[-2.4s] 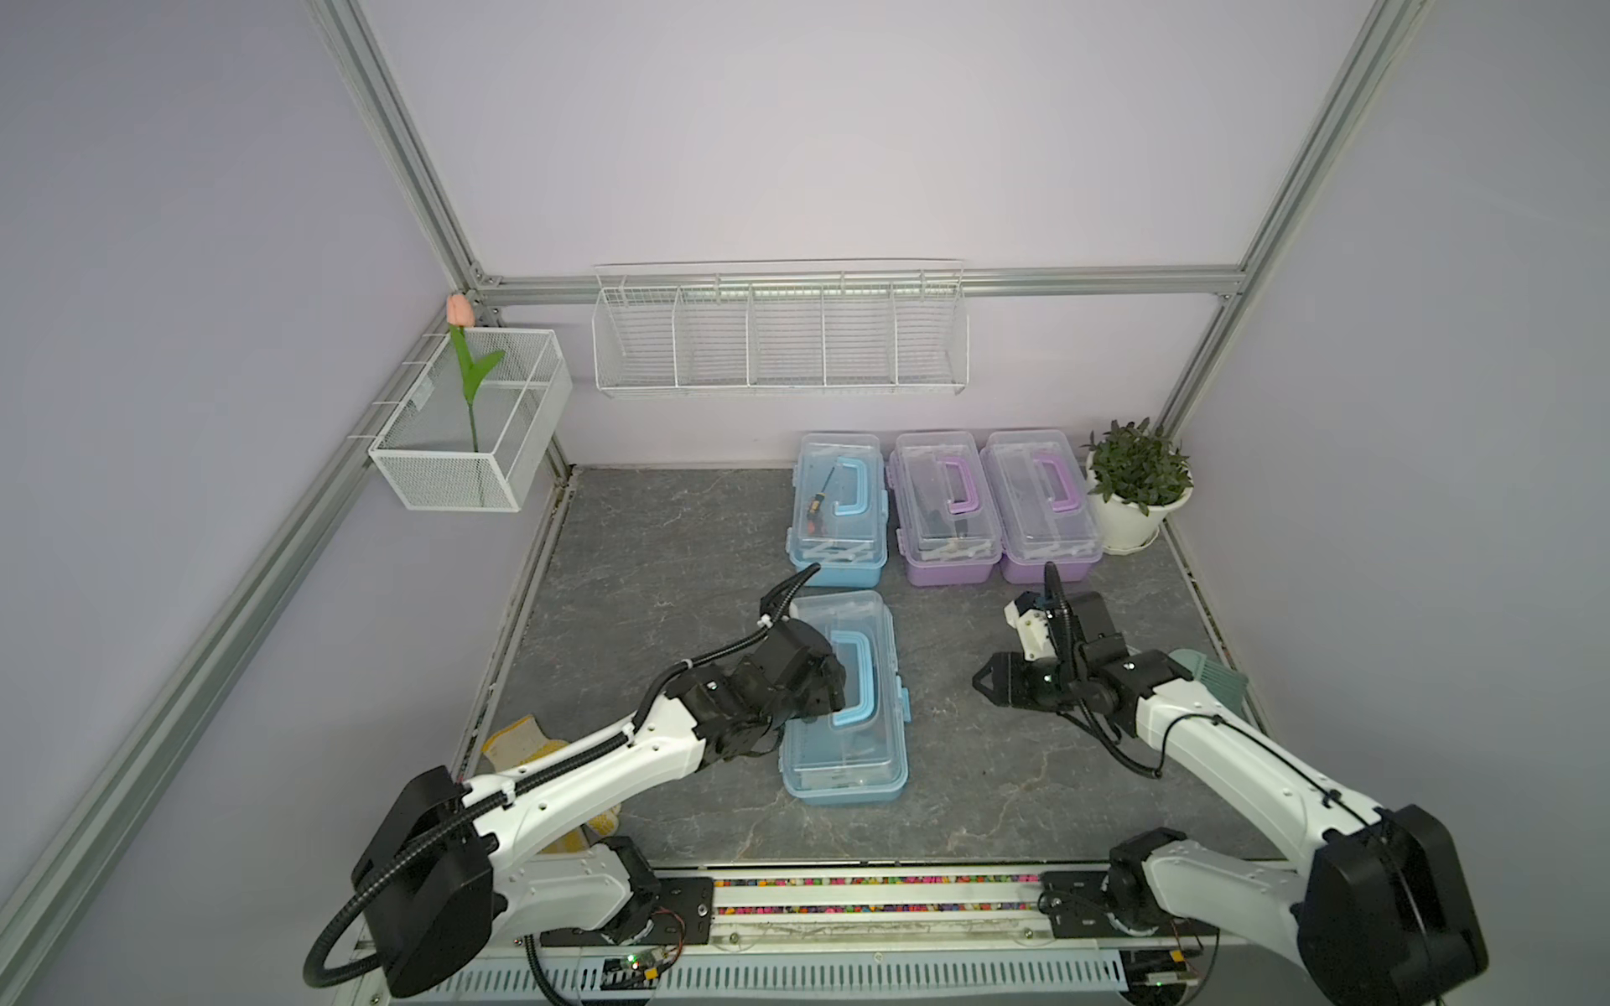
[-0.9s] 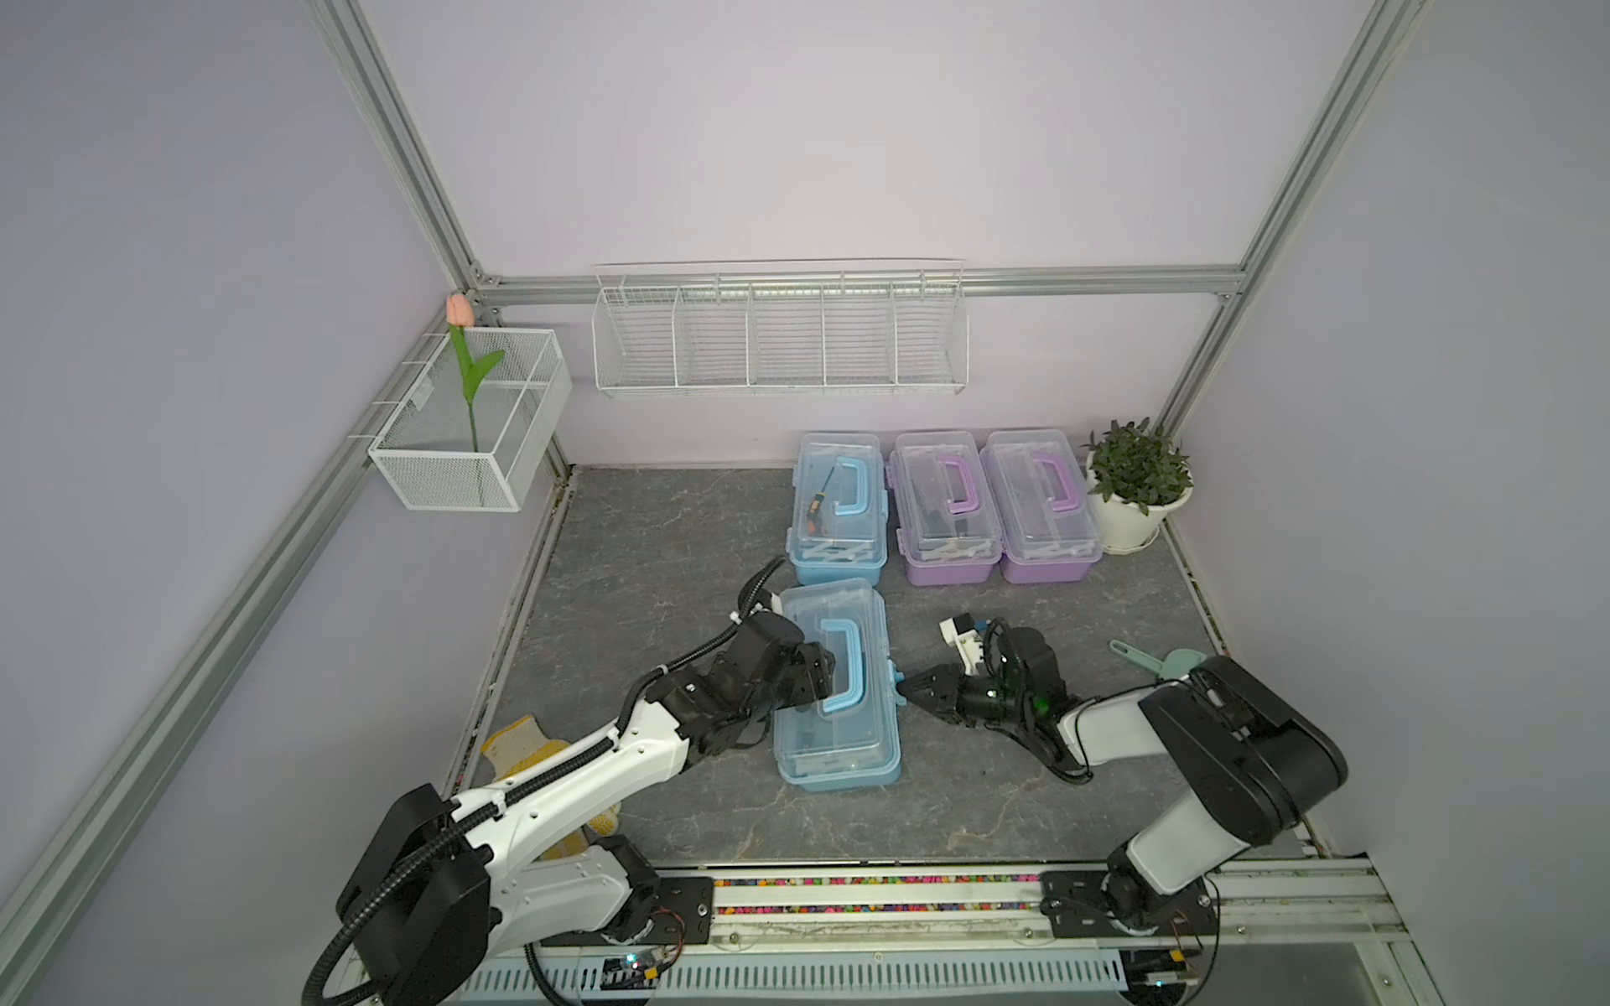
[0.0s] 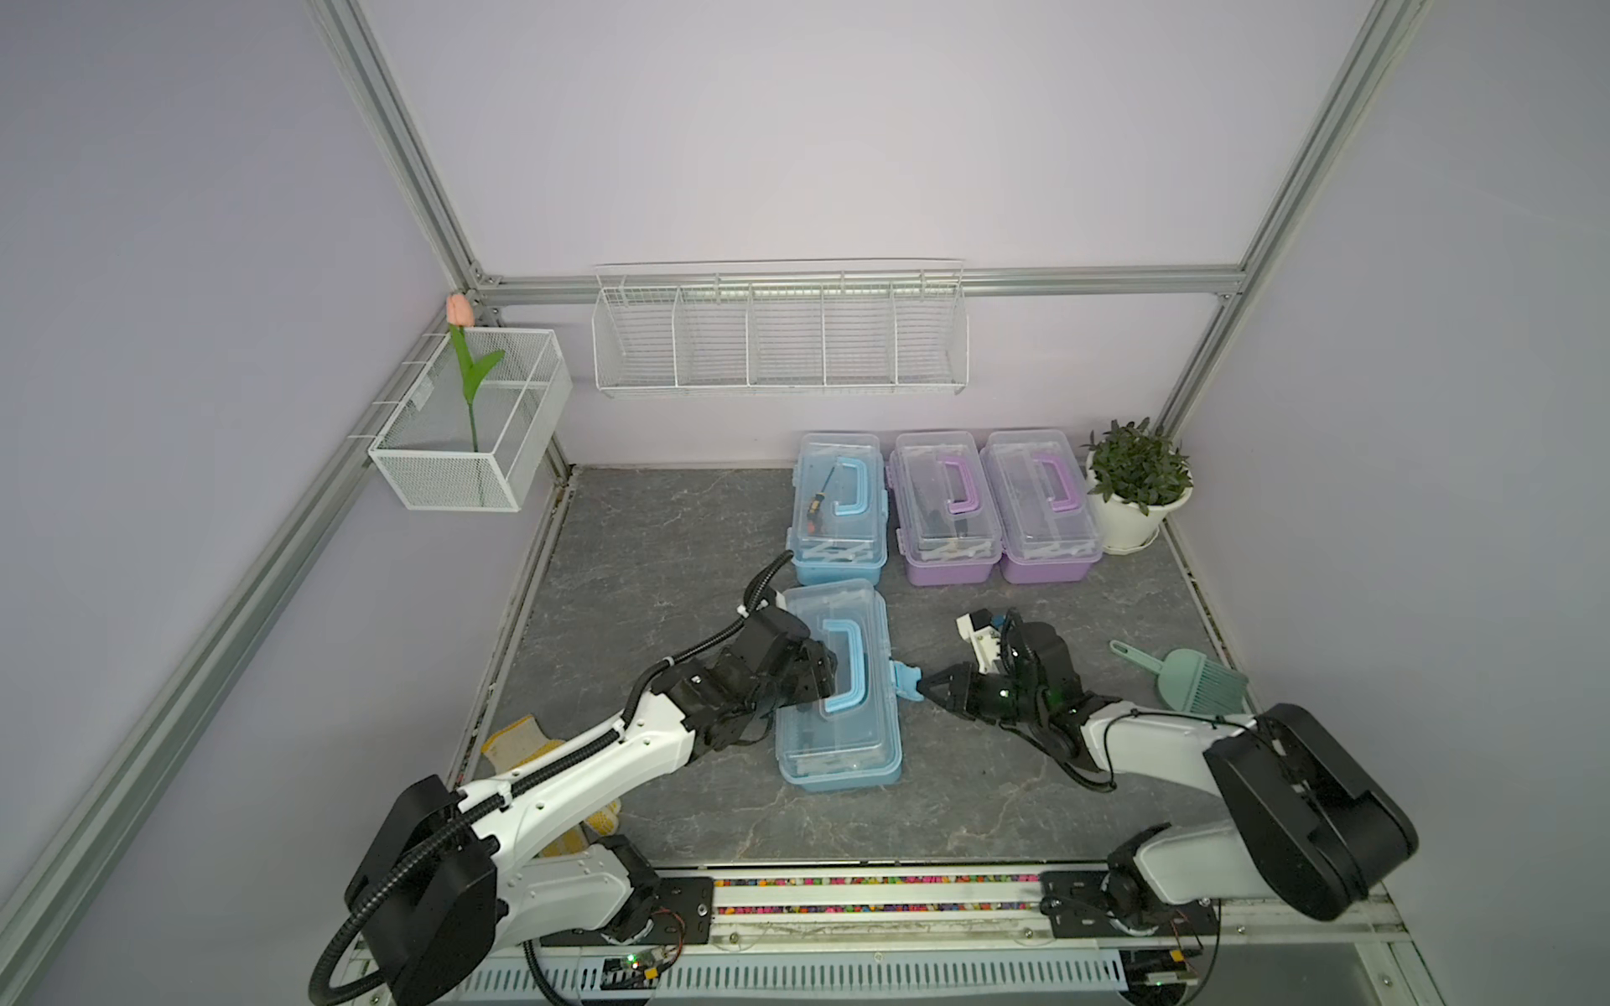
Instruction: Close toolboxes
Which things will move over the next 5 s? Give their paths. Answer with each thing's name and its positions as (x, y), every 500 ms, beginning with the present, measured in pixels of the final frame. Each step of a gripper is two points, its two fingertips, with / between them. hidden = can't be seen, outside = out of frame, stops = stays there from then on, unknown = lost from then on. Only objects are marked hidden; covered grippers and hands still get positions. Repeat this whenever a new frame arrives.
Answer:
right gripper: (916, 682)/(918, 689) (923, 682)/(926, 689) (918, 692)/(921, 700) (909, 681)/(911, 691) (912, 678)/(915, 688) (915, 671)/(918, 681) (901, 668)/(906, 679) (902, 666)/(908, 676) stops

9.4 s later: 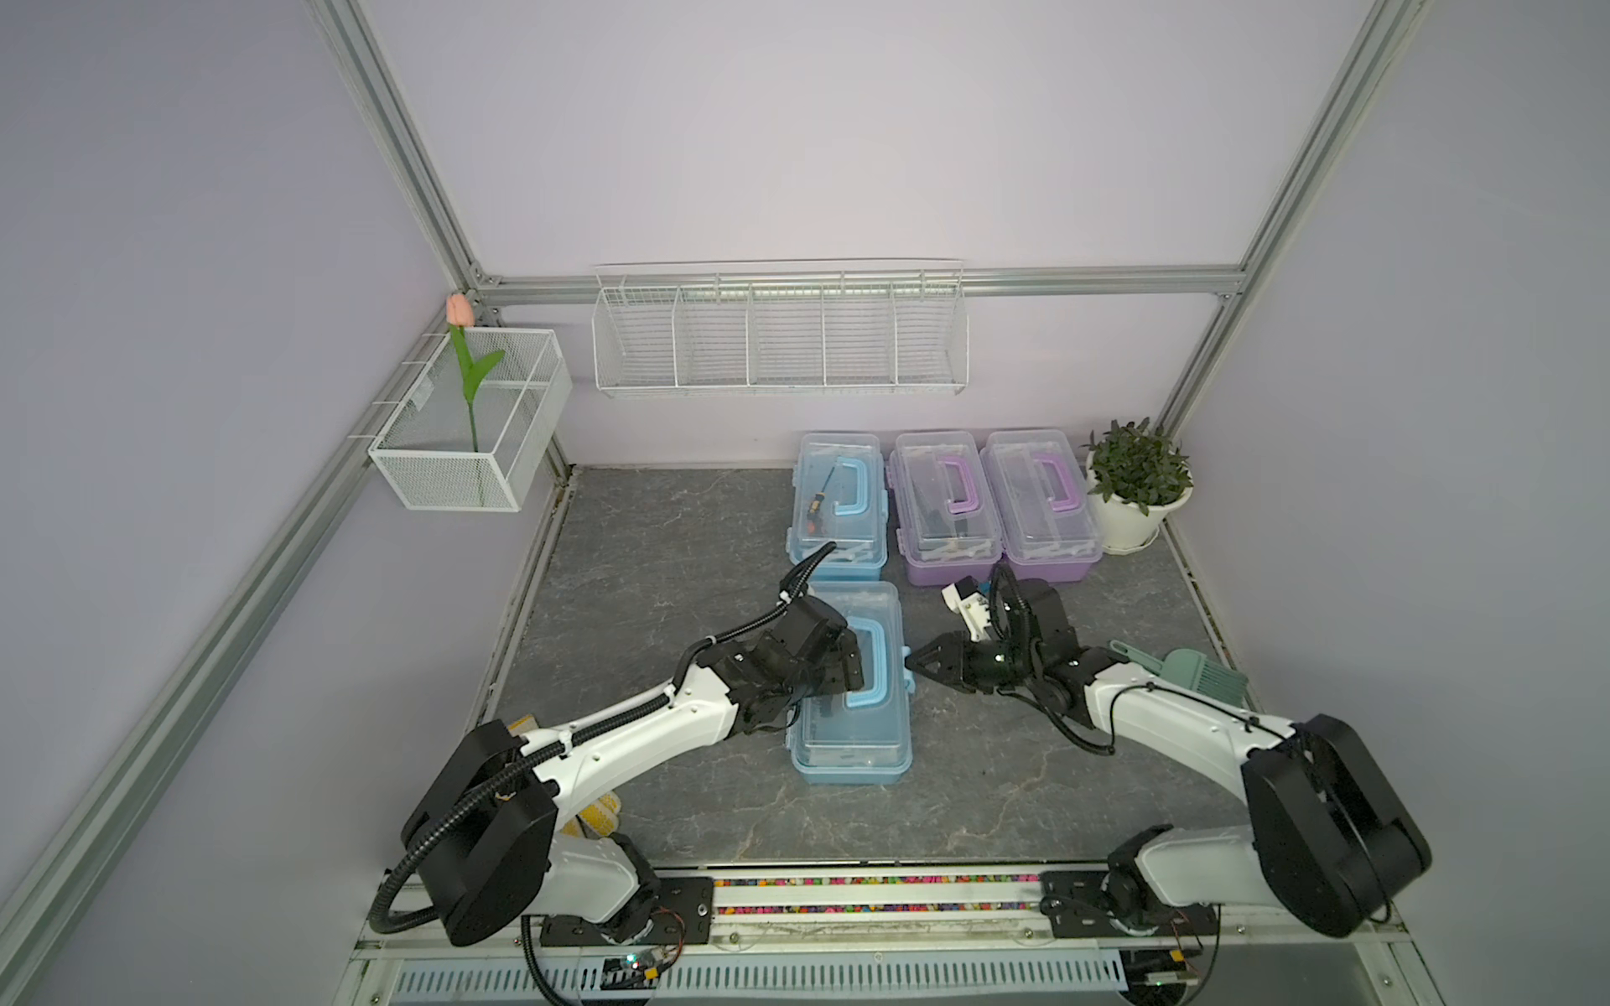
right gripper: (903, 656)/(906, 666) (902, 654)/(905, 665) (901, 653)/(904, 663) (901, 651)/(903, 661) (901, 653)/(903, 660) (902, 659)/(904, 668) (903, 665)/(905, 675) (903, 673)/(906, 681) (910, 686)/(913, 696) stops

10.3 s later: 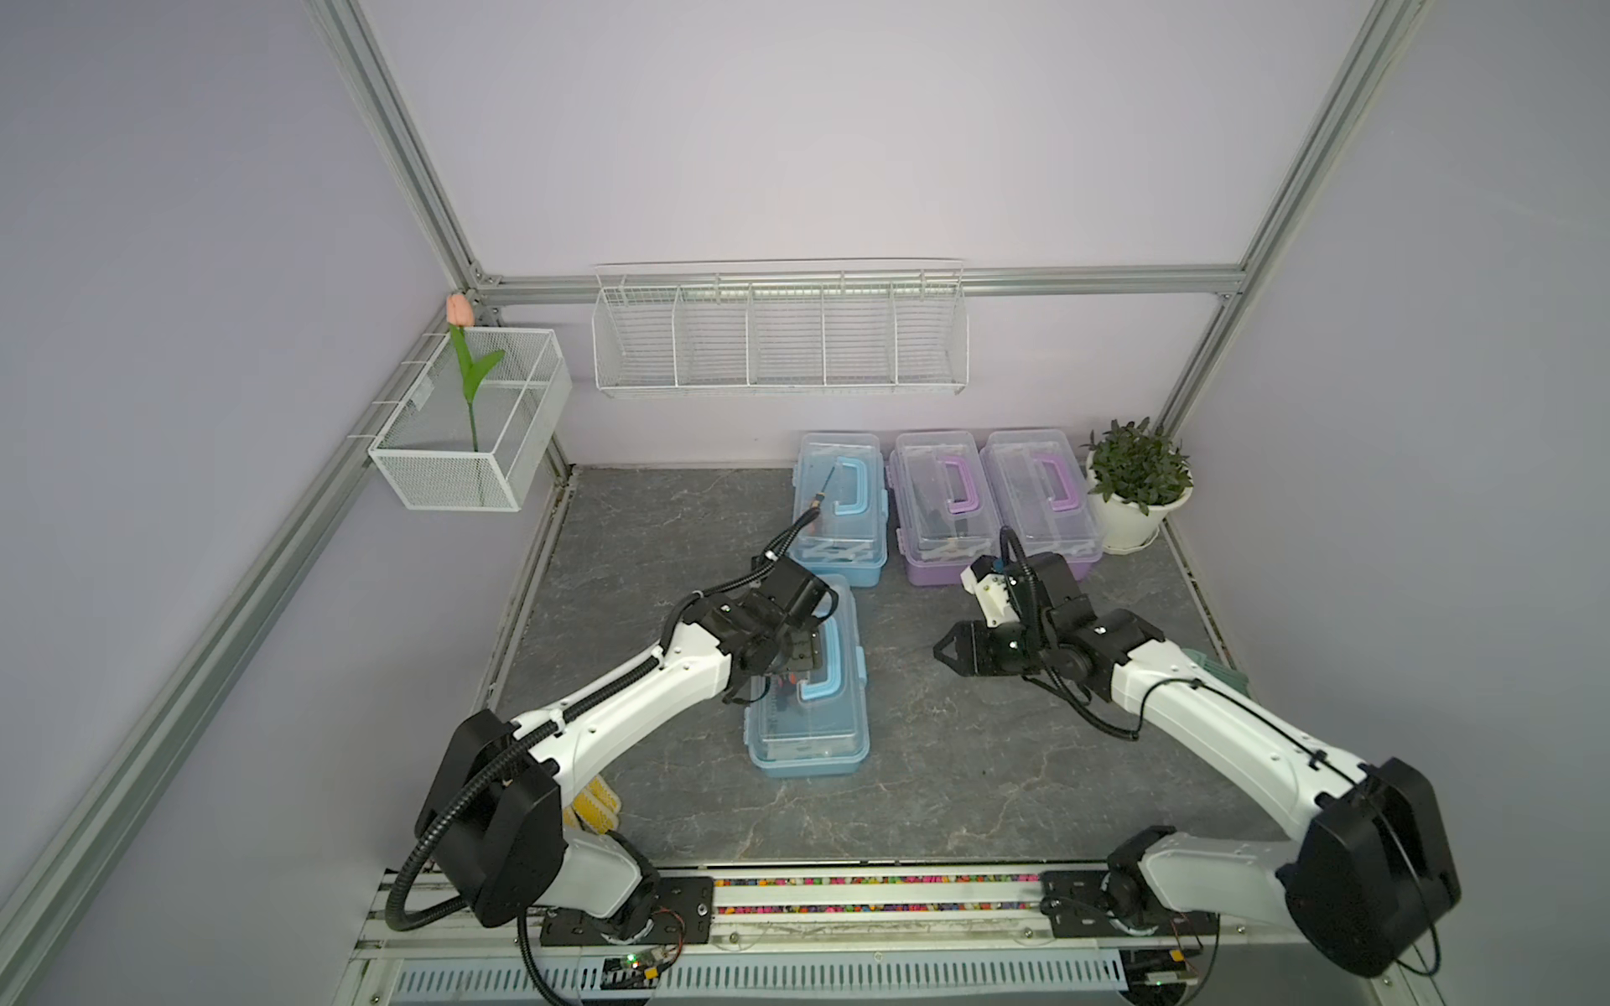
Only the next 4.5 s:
blue toolbox with clear lid: (808, 674) (709, 624) (723, 580) (736, 537) (746, 511) stops
left gripper: (810, 674)/(813, 654) (717, 604)/(717, 586) (729, 560)/(729, 541) (740, 517)/(740, 497) (752, 494)/(752, 473) (742, 519)/(741, 495) (696, 580)/(690, 552) (675, 628)/(666, 596) stops
right gripper: (933, 646)/(936, 656) (946, 649)/(948, 659) (948, 650)/(950, 659) (950, 651)/(952, 659) (953, 650)/(955, 660) (977, 641)/(978, 659) (1031, 621)/(1028, 651) (1056, 615)/(1052, 643) stops

